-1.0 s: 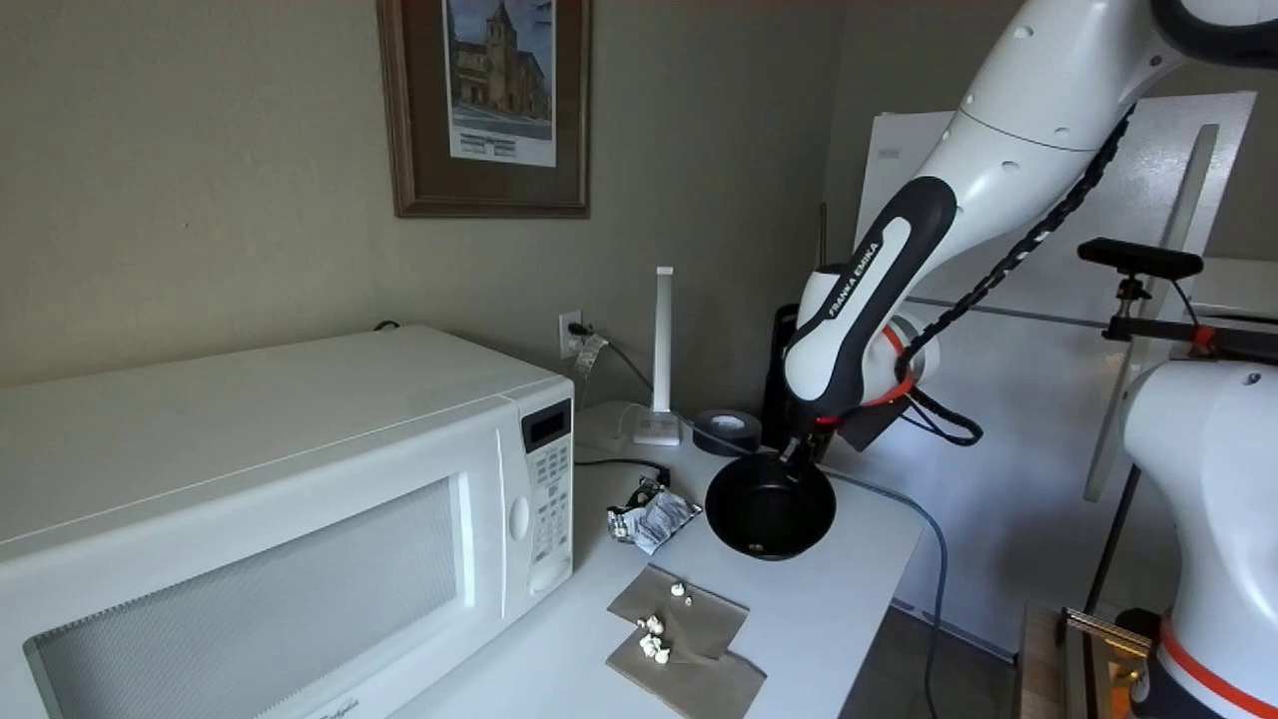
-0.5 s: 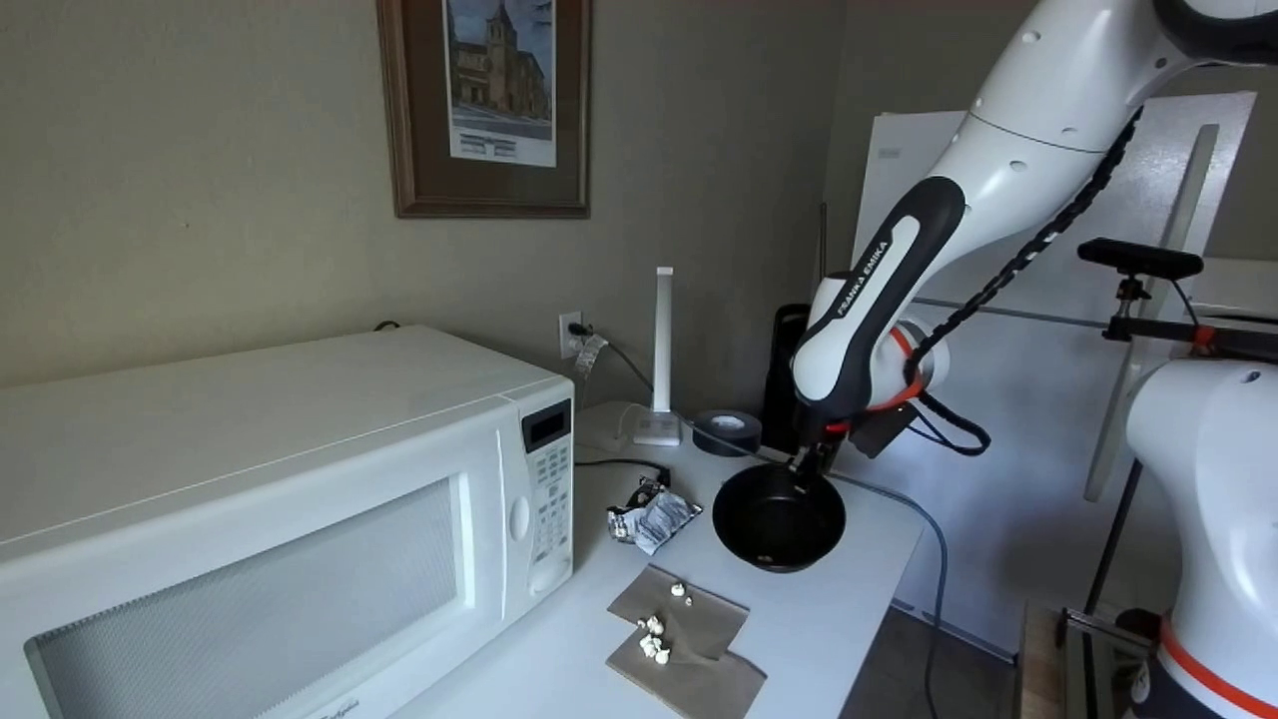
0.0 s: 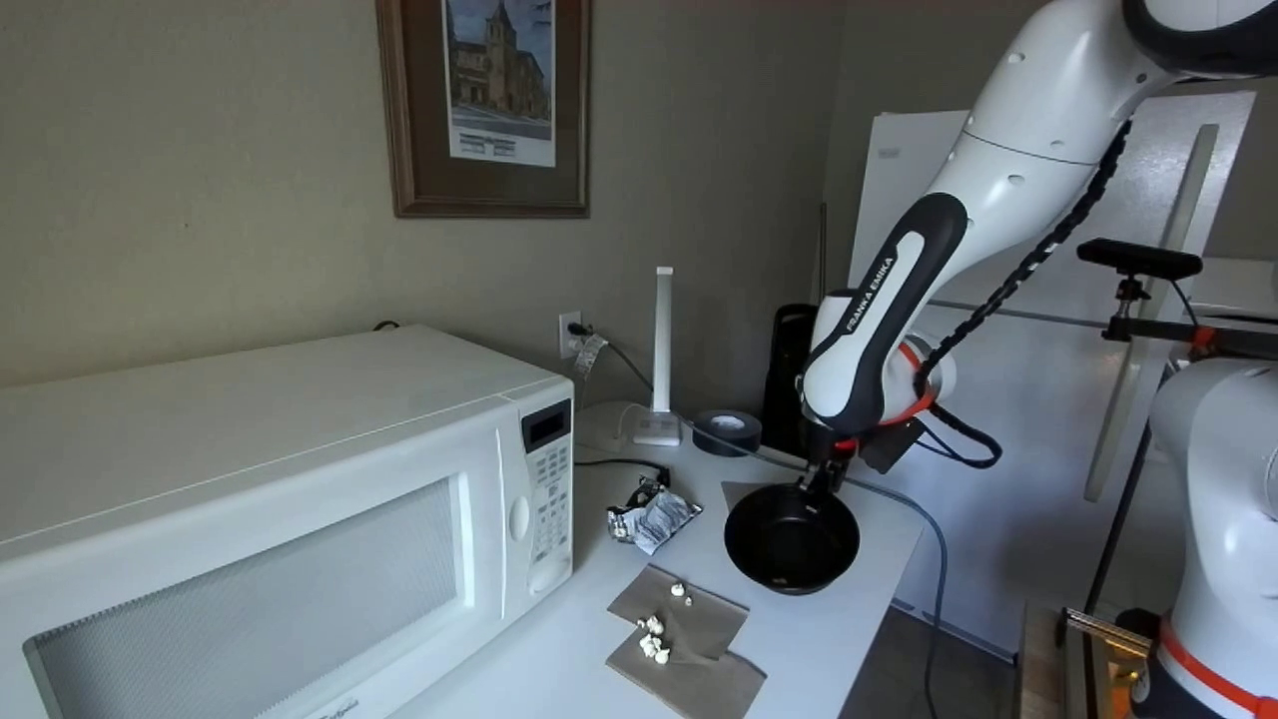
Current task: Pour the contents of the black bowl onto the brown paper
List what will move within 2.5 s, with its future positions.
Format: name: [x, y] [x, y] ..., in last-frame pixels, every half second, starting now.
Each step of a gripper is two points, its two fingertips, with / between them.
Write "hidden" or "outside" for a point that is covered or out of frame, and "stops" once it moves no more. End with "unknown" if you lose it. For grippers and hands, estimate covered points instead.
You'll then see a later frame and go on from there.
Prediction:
black bowl: [791, 539] [786, 548] [780, 557] stops
gripper: [815, 522]/[813, 524] [809, 531]/[807, 532] [805, 536]/[798, 543] [790, 501]/[771, 524] [783, 479]/[761, 504] [779, 466]/[755, 490]

